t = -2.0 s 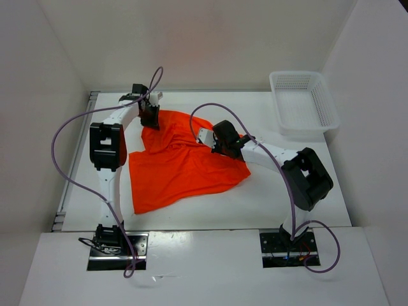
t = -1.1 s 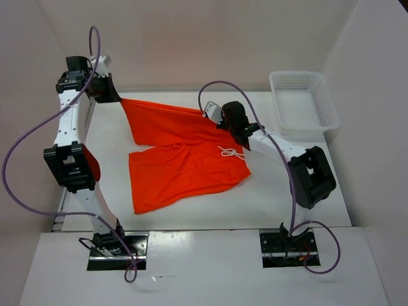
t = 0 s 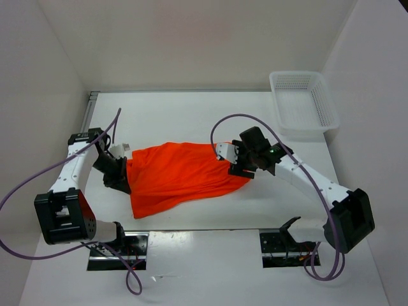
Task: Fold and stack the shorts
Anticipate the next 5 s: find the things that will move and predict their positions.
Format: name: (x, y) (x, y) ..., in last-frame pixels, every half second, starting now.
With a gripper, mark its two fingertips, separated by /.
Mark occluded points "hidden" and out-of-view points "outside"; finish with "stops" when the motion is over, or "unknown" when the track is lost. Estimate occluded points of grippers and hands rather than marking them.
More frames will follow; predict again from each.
orange shorts: (182, 176) (182, 176) (182, 176) (182, 176) (182, 177) (182, 179) (182, 179) (182, 179) (180, 168) (179, 151) (181, 152)
robot's left gripper: (130, 192)/(130, 192) (130, 191)/(130, 191) (131, 191)/(131, 191) (122, 173)/(122, 173) (131, 191)/(131, 191) (121, 199)/(124, 200) (124, 165)/(132, 164) (133, 160)/(141, 159) (139, 160)/(139, 160) (127, 122)/(136, 122) (122, 140)/(131, 140)
robot's right gripper: (242, 172)/(244, 154) (249, 172)/(249, 156) (245, 163)/(245, 158) (244, 153)/(244, 153) (249, 167)/(249, 167) (257, 183)/(250, 163) (233, 162)/(234, 144) (229, 176)/(229, 162) (230, 175)/(232, 162) (224, 152)/(231, 137) (228, 136)/(237, 123)

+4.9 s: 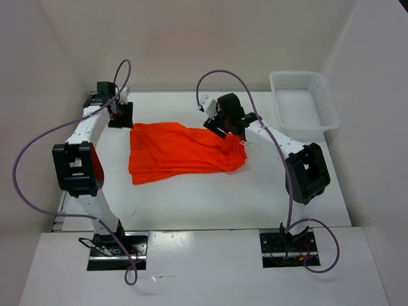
robot's left gripper: (123, 127)/(133, 127) (126, 169)/(134, 167) (127, 169)/(135, 166) (133, 173)/(133, 173) (132, 169)/(132, 169) (132, 166)/(132, 166) (134, 170)/(134, 170) (137, 190)/(137, 190) (131, 189)/(135, 187) (126, 146)/(132, 144) (133, 139)/(138, 139)
robot's right gripper: (219, 130)/(228, 116) (244, 143)/(255, 136) (243, 161)/(253, 154) (244, 168)/(252, 159) (234, 169)/(240, 159) (239, 163)/(239, 163) (239, 131)/(239, 131) (249, 150)/(249, 150) (249, 156)/(258, 143) (235, 120)/(240, 116) (229, 135)/(232, 133)

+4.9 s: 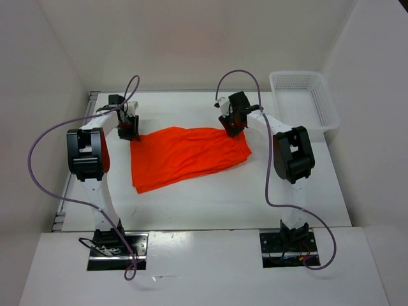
orange shorts: (184, 155) (184, 148) (184, 147) (184, 147) (184, 147) (185, 147) (185, 146) (185, 145) stops
robot's left gripper: (133, 139)/(139, 139) (133, 128)/(138, 128) (128, 124)/(141, 124) (128, 171)/(141, 170) (131, 180)/(142, 178) (139, 175)/(140, 174) (139, 171)/(139, 171) (138, 163)/(138, 163) (130, 145)/(130, 145) (124, 126)/(124, 126) (124, 107)/(124, 107)
robot's right gripper: (229, 136)/(231, 133) (232, 130)/(237, 127) (230, 115)/(244, 108) (241, 140)/(256, 135) (239, 142)/(254, 138) (239, 142)/(254, 137) (238, 149)/(248, 145) (242, 147)/(242, 147) (240, 136)/(240, 136) (237, 129)/(237, 129) (233, 120)/(233, 120)

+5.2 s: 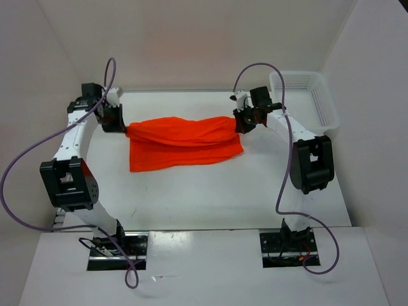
orange shorts: (184, 142) (183, 145) (184, 148) (184, 150) (184, 152) (184, 152) (183, 151) (181, 149) (182, 145) (185, 144) (197, 140)
robot's left gripper: (127, 131)/(127, 131) (134, 179)/(134, 179) (126, 170)/(126, 170) (127, 174)/(127, 174) (123, 152)/(132, 150) (136, 137)/(145, 136) (133, 132)/(139, 132) (135, 133)/(135, 133) (126, 132)/(133, 131) (122, 128)/(134, 128) (138, 148)/(150, 148)
robot's right gripper: (236, 131)/(236, 131) (242, 149)/(242, 149) (238, 137)/(238, 137) (246, 167)/(248, 165) (238, 167)/(249, 160) (239, 166)/(250, 162) (237, 164)/(246, 162) (238, 159)/(238, 159) (241, 150)/(241, 150) (244, 148)/(244, 148) (250, 139)/(250, 138)

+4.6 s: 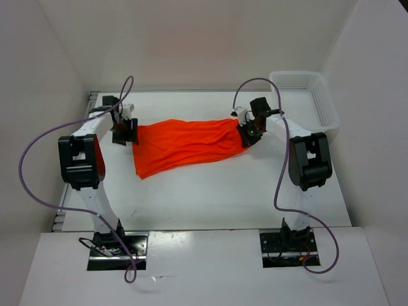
orange shorts: (186, 144) (201, 139) (213, 134) (203, 139) (188, 145) (185, 145) (184, 143) (184, 142) (184, 142) (184, 141) (177, 141)
robot's left gripper: (127, 144)/(138, 143) (145, 144)/(156, 143) (185, 134)/(191, 135) (169, 135)/(177, 136) (164, 135)/(167, 135) (165, 135)/(165, 135) (153, 132)/(163, 133) (155, 106)/(167, 109) (170, 135)/(181, 138) (176, 140)/(176, 140) (155, 140)/(156, 140)
robot's right gripper: (244, 146)/(244, 146) (254, 137)/(254, 136) (255, 122)/(255, 121) (210, 132)/(210, 132) (192, 138)/(192, 137) (182, 133)/(183, 132) (164, 147)/(170, 130) (195, 139)/(201, 126) (212, 151)/(218, 140) (209, 152)/(215, 142) (206, 157)/(212, 145)

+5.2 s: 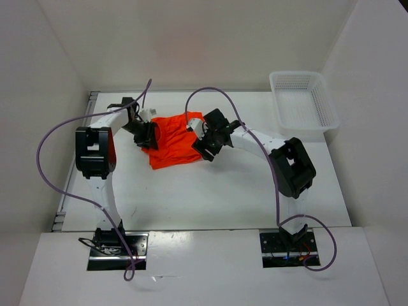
robot's left gripper: (154, 150)/(158, 149) (144, 126)/(154, 125) (152, 126)/(163, 127) (152, 126)/(152, 126) (145, 126)/(151, 126) (135, 116)/(148, 116) (140, 152)/(152, 151) (144, 155)/(155, 154) (147, 153)/(158, 151) (148, 147)/(158, 146) (154, 147)/(154, 147)
robot's right gripper: (204, 159)/(211, 147) (196, 154)/(203, 142) (189, 158)/(195, 147) (198, 157)/(198, 157) (198, 160)/(201, 153) (184, 120)/(192, 110) (187, 121)/(197, 117) (186, 118)/(196, 115) (188, 119)/(198, 117) (188, 119)/(198, 117) (194, 117)/(195, 117)

